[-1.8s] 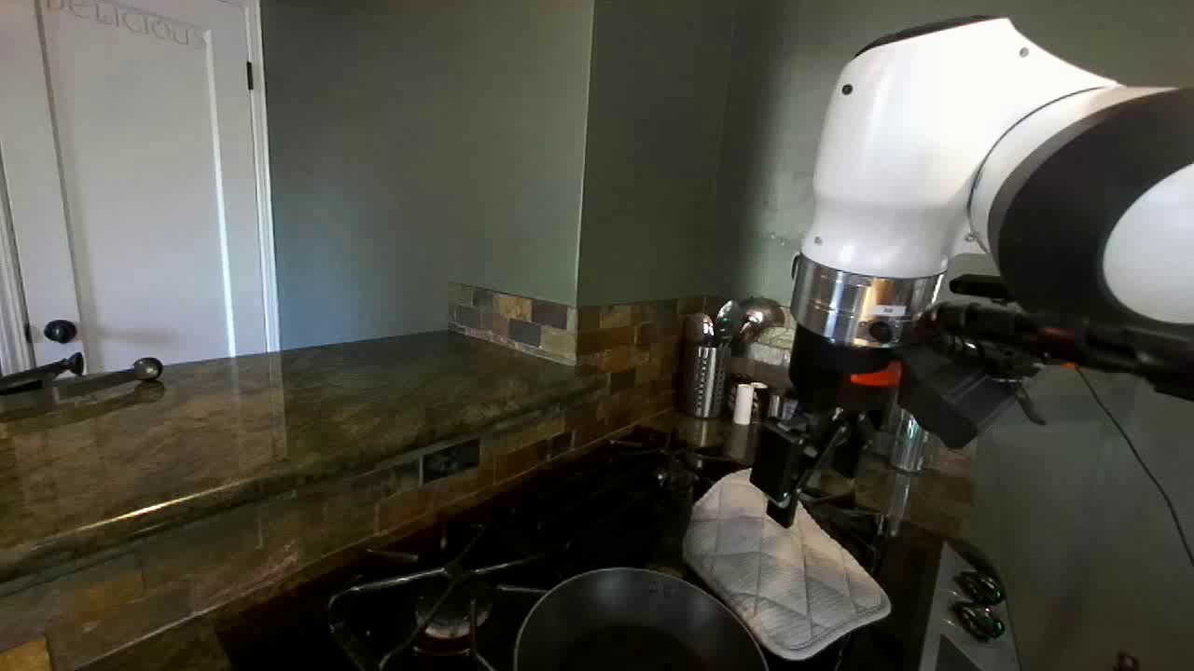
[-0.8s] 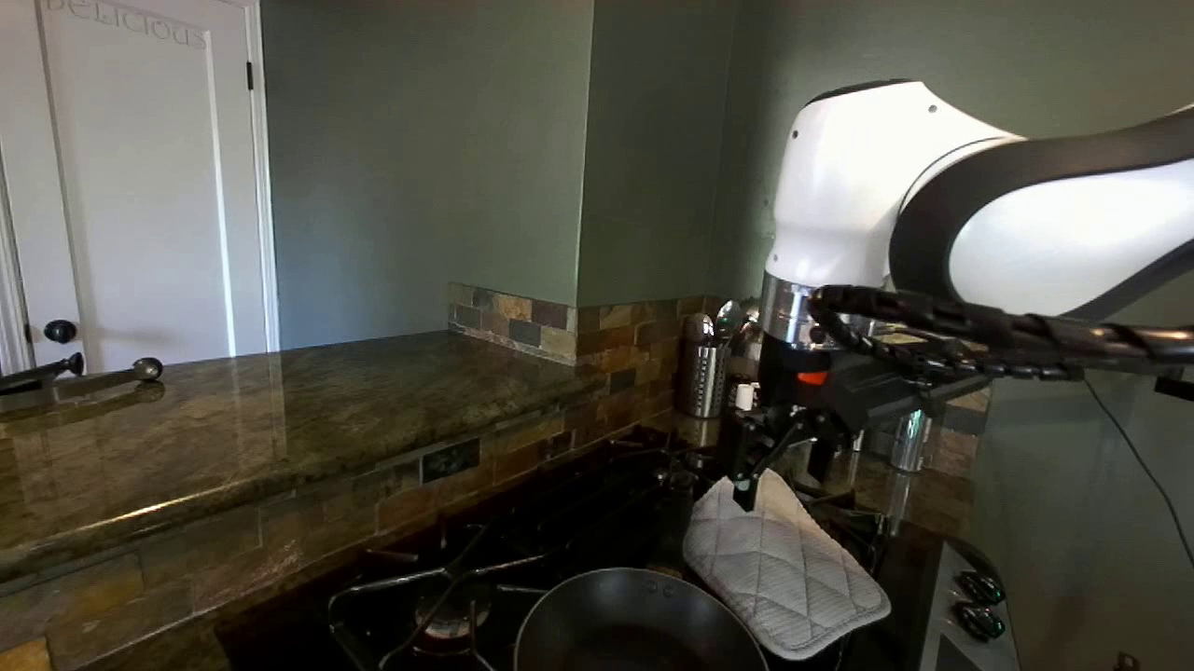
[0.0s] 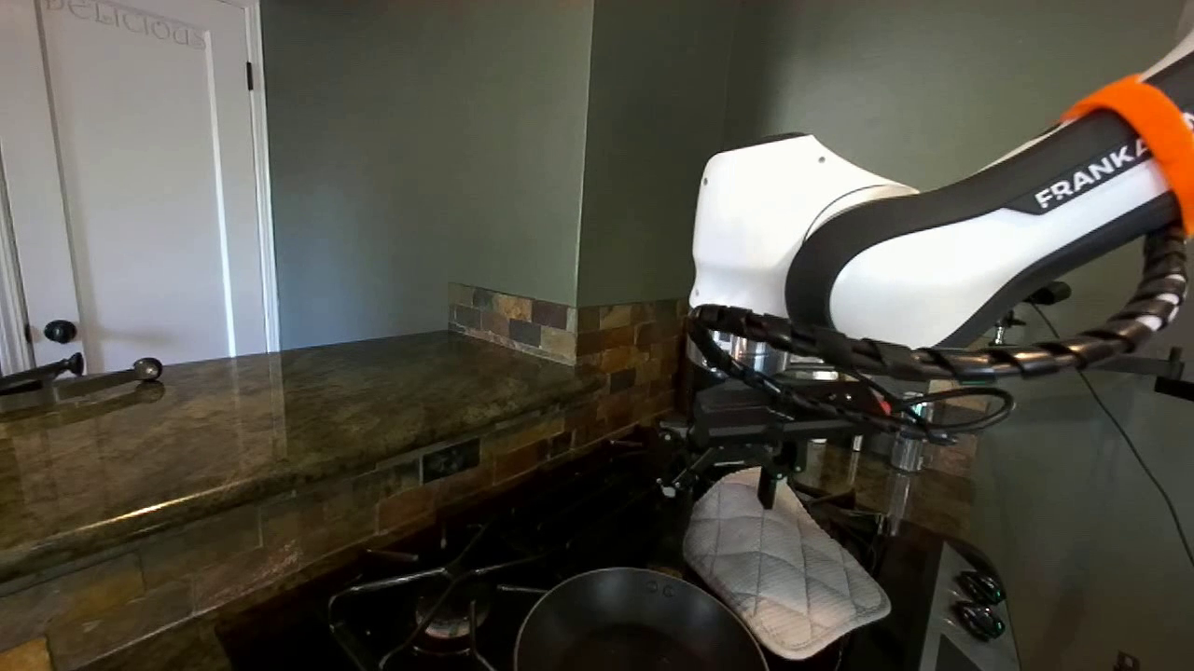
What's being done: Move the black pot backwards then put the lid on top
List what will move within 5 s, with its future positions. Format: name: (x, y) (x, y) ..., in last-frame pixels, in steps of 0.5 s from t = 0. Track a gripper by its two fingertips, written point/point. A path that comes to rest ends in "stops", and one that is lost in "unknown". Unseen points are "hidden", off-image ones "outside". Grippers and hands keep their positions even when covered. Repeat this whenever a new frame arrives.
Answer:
black pan: (640, 639) (640, 639) (640, 639) (640, 639) (640, 639) (640, 639) (640, 639) (640, 639) (632, 636) (610, 624) (578, 604)
gripper: (762, 502)/(681, 512) (739, 523)/(658, 530) (733, 535)/(651, 540) (725, 550)/(642, 553) (708, 564)/(627, 564) (704, 574)/(625, 574) (696, 579)/(620, 577) (679, 586)/(634, 584) (678, 585)/(636, 583) (668, 578)/(627, 572) (645, 559)/(607, 552)

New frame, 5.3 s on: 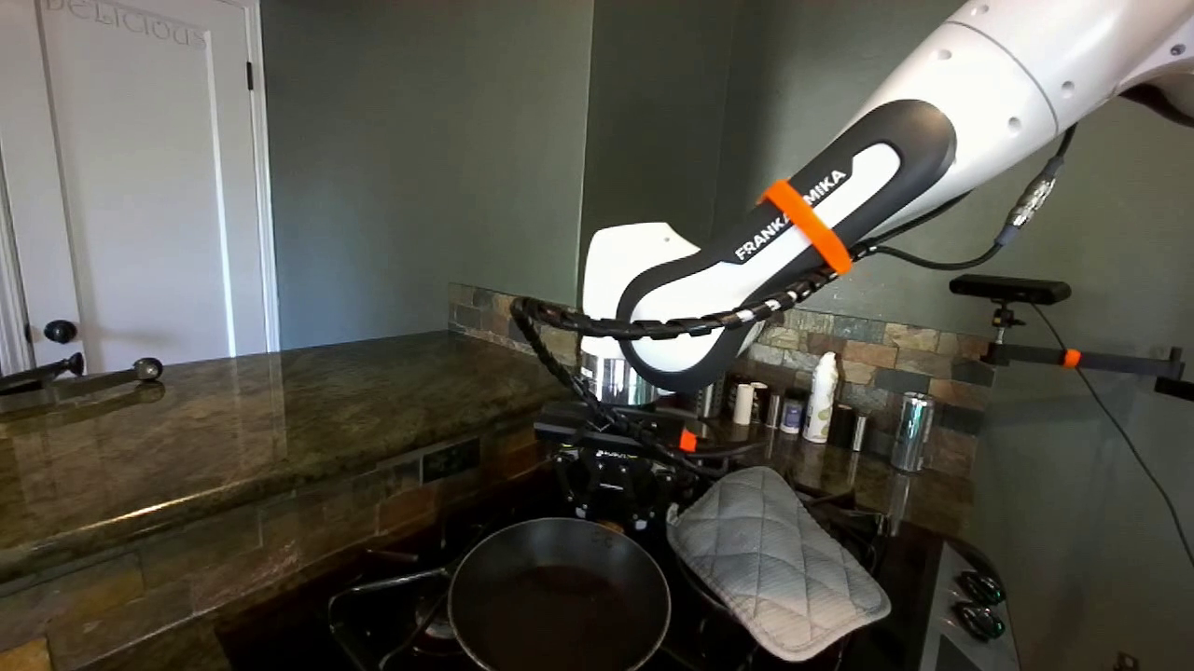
black pan: (560, 593) (535, 575) (509, 568) (493, 563) (482, 561) (473, 565) stops
gripper: (631, 544)/(594, 537) (610, 524)/(575, 517) (584, 519)/(550, 512) (570, 513)/(537, 506) (557, 513)/(524, 508) (550, 512)/(515, 507) (561, 504)/(498, 496) (598, 488)/(527, 487) (688, 473)/(611, 486) (768, 480)/(706, 510) (789, 491)/(738, 528)

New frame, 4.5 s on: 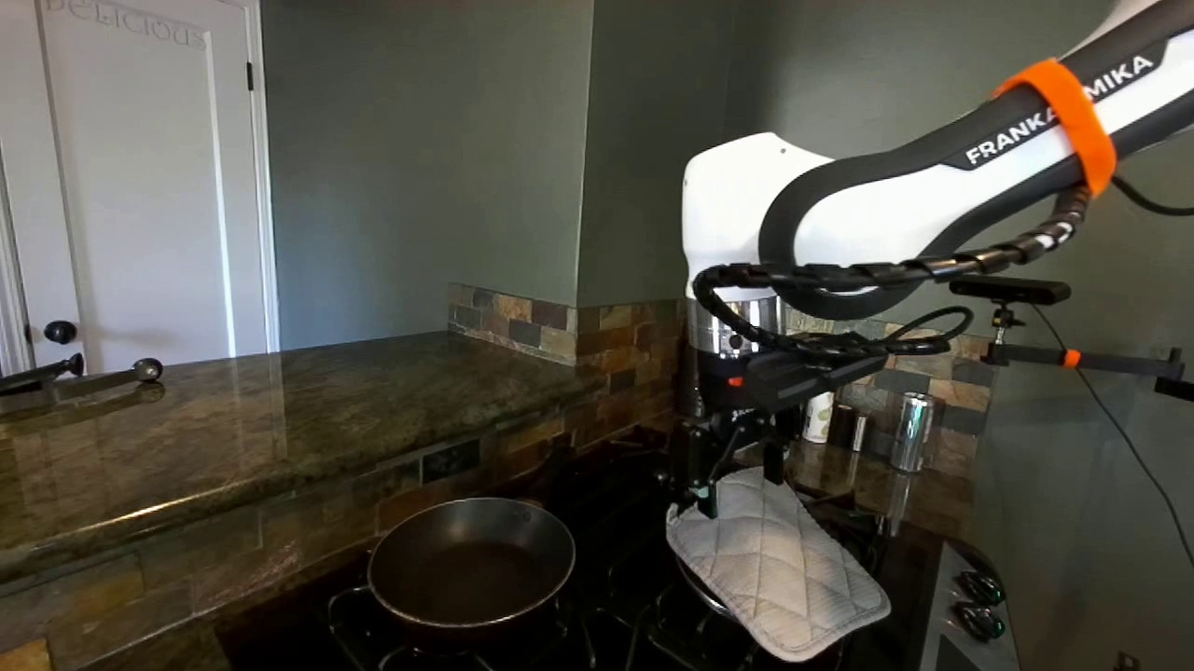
gripper: (771, 481)/(711, 512) (788, 490)/(737, 527) (788, 482)/(736, 512) (807, 495)/(750, 522) (790, 514)/(727, 527) (768, 528)/(723, 533) (780, 525)/(716, 532) (782, 515)/(717, 522) (802, 522)/(736, 535) (803, 530)/(737, 543) (781, 544)/(741, 551)

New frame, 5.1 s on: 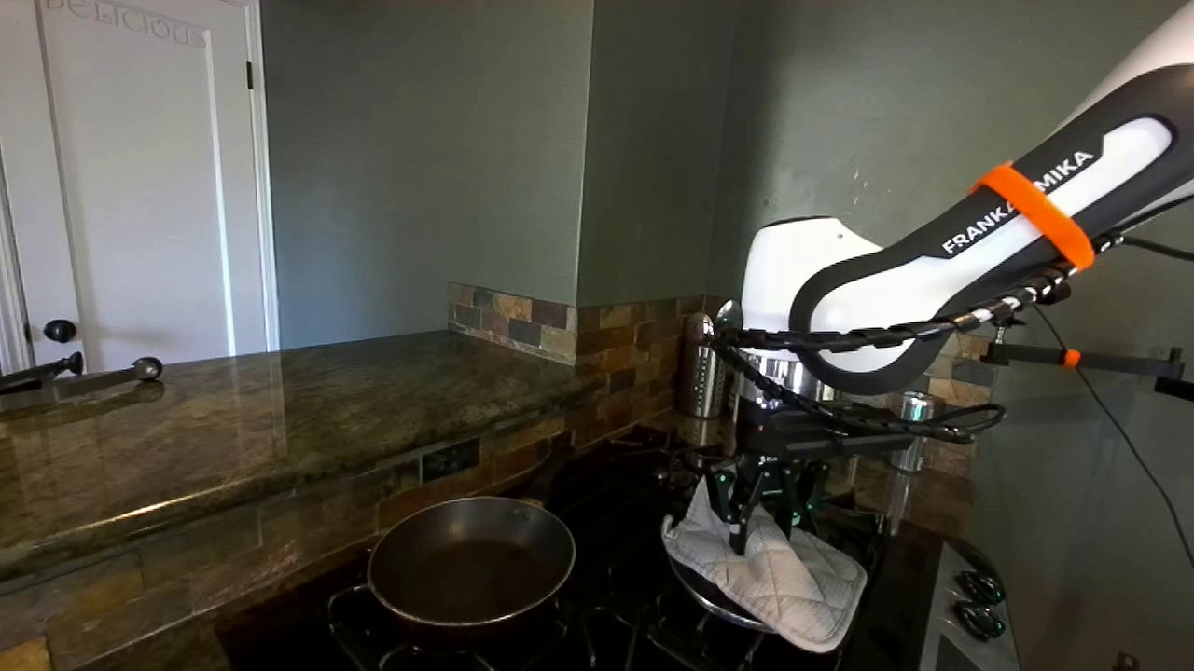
grey quilted pot holder: (767, 567) (765, 567) (760, 563) (734, 544) (701, 512) (656, 480) (603, 472) (555, 487) (507, 503) (491, 512) (487, 520)
glass lid with metal rim: (754, 576) (754, 576) (749, 573) (723, 554) (691, 523) (646, 493) (590, 489) (541, 507) (493, 525) (477, 536) (473, 544)
gripper: (779, 543)/(740, 550) (778, 543)/(740, 550) (774, 541)/(735, 548) (753, 526)/(714, 531) (721, 495)/(684, 500) (683, 460)/(647, 465) (622, 452)/(584, 460) (563, 459)/(524, 473) (528, 473)/(489, 493) (506, 488)/(467, 511) (507, 496)/(468, 519)

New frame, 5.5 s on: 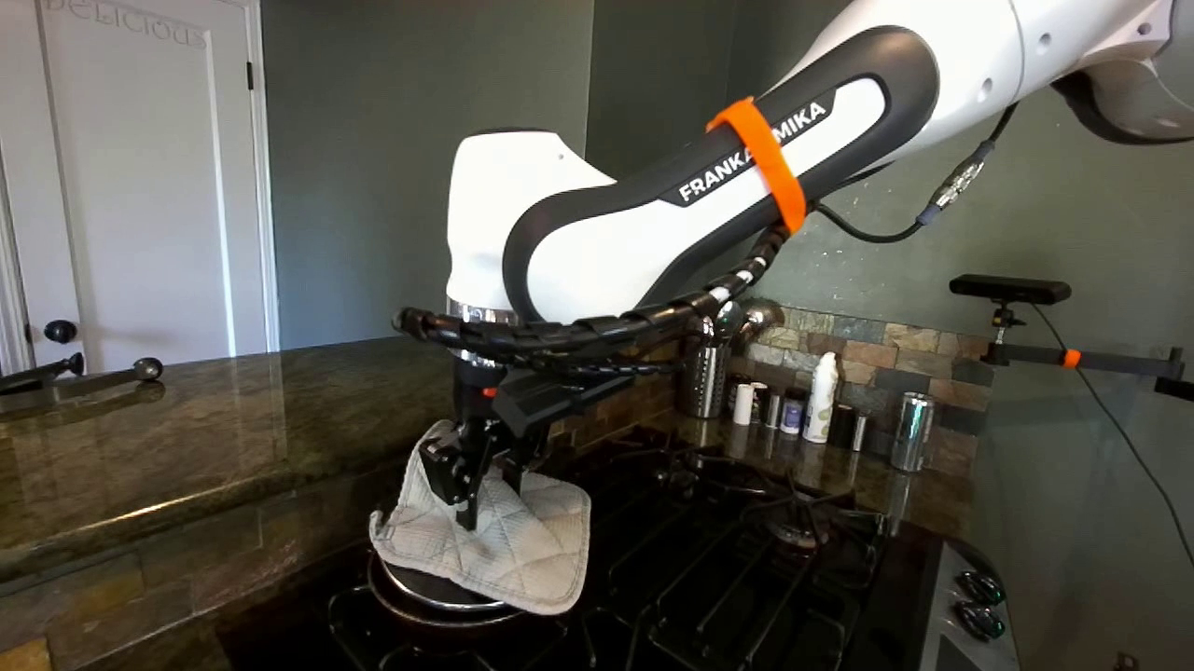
grey quilted pot holder: (483, 527) (483, 538) (483, 548) stops
glass lid with metal rim: (468, 554) (468, 562) (468, 571) stops
gripper: (509, 498)/(470, 522) (507, 511)/(468, 536) (508, 519)/(470, 544) (506, 522)/(466, 546) (509, 525)/(468, 548) (509, 527)/(468, 550) (519, 505)/(450, 542) (524, 497)/(452, 535) (545, 455)/(474, 485) (584, 388)/(515, 406) (614, 361)/(548, 375)

